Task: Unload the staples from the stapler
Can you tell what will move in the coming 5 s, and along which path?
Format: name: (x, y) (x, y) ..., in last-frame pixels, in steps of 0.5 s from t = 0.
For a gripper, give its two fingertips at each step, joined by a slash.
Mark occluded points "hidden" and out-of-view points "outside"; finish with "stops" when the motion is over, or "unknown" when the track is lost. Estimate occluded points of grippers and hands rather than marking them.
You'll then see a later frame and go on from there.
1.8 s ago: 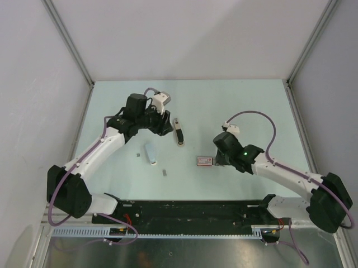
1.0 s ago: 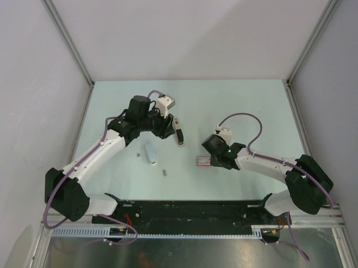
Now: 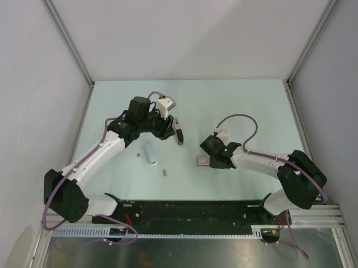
robot's left gripper: (169, 127)/(175, 132) (169, 127)/(175, 132) (169, 127)/(176, 134) (169, 128)/(176, 134) (170, 128)/(177, 135) (171, 128)/(178, 136) (174, 134)/(180, 141) (177, 141)/(182, 148) stops
robot's right gripper: (215, 164)/(217, 164) (215, 164)/(217, 164) (215, 163)/(217, 163) (215, 164)/(217, 164) (213, 163)/(218, 164) (210, 159)/(214, 159) (216, 157)/(216, 157) (217, 166)/(217, 166) (215, 166)/(215, 166) (214, 166)/(214, 166) (211, 165)/(211, 165)

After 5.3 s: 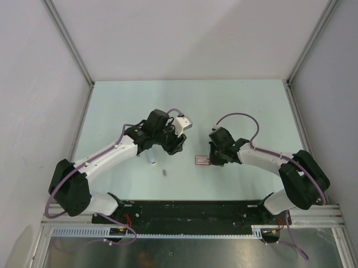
robot's left gripper: (177, 142)/(182, 149) (178, 143)/(183, 150) (178, 143)/(183, 151) (178, 142)/(183, 150) (178, 142)/(183, 150) (178, 144)/(183, 152) (178, 145)/(183, 154) (180, 151)/(184, 159) (185, 152)/(188, 161) (188, 152)/(191, 160) (190, 152)/(193, 161)
robot's right gripper: (210, 163)/(210, 163) (213, 163)/(213, 163) (215, 166)/(215, 166) (215, 167)/(215, 167) (215, 167)/(215, 167) (213, 165)/(213, 165) (210, 162)/(210, 162) (223, 151)/(224, 152) (227, 166)/(228, 166) (224, 163)/(224, 163) (224, 162)/(224, 162)

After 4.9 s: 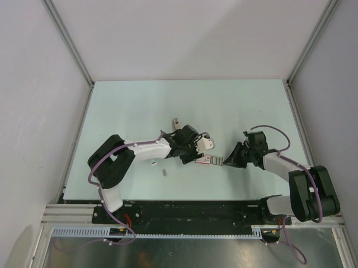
robot's left gripper: (190, 152)/(192, 160) (184, 150)/(188, 162) (149, 125)/(161, 140) (129, 127)/(145, 137) (128, 130)/(143, 140) (126, 130)/(142, 139) (127, 132)/(142, 140) (128, 133)/(143, 142) (131, 133)/(145, 143) stops
robot's right gripper: (224, 163)/(224, 163) (227, 161)/(228, 161) (204, 152)/(214, 152) (164, 168)/(175, 164) (160, 172)/(169, 168) (164, 172)/(168, 170) (167, 171)/(168, 170) (195, 153)/(197, 153) (218, 158)/(219, 158) stops

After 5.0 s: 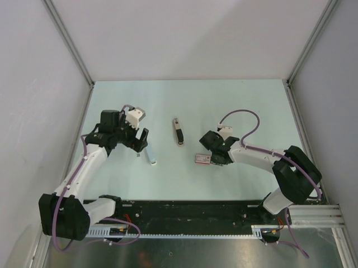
inner tray of staples: (217, 161) (217, 161) (217, 161) (217, 161) (217, 161) (217, 161) (217, 161) (213, 160) (211, 160) (208, 160) (201, 160)
grey staple strip: hidden hidden hidden hidden hidden (218, 161) (218, 161) (215, 160) (212, 160) (209, 160) hidden
robot's left gripper: (132, 134)/(147, 144) (132, 134)/(147, 144) (133, 134)/(147, 144) (133, 134)/(147, 144) (133, 134)/(147, 144) (151, 141)/(163, 155) (171, 146)/(178, 160) (179, 144)/(185, 159) (184, 145)/(189, 160) stops
robot's right gripper: (219, 159)/(221, 159) (219, 159)/(221, 160) (220, 160)/(221, 161) (219, 160)/(222, 160) (217, 160)/(221, 160) (223, 148)/(227, 149) (226, 162)/(228, 164) (220, 160)/(222, 161) (218, 159)/(220, 160) (214, 160)/(215, 161) (206, 159)/(207, 160)

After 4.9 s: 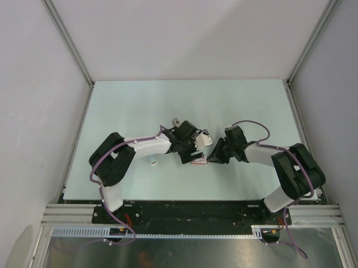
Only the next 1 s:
robot's right gripper: (207, 160)/(208, 160) (205, 159)/(209, 161) (214, 155)/(224, 161)

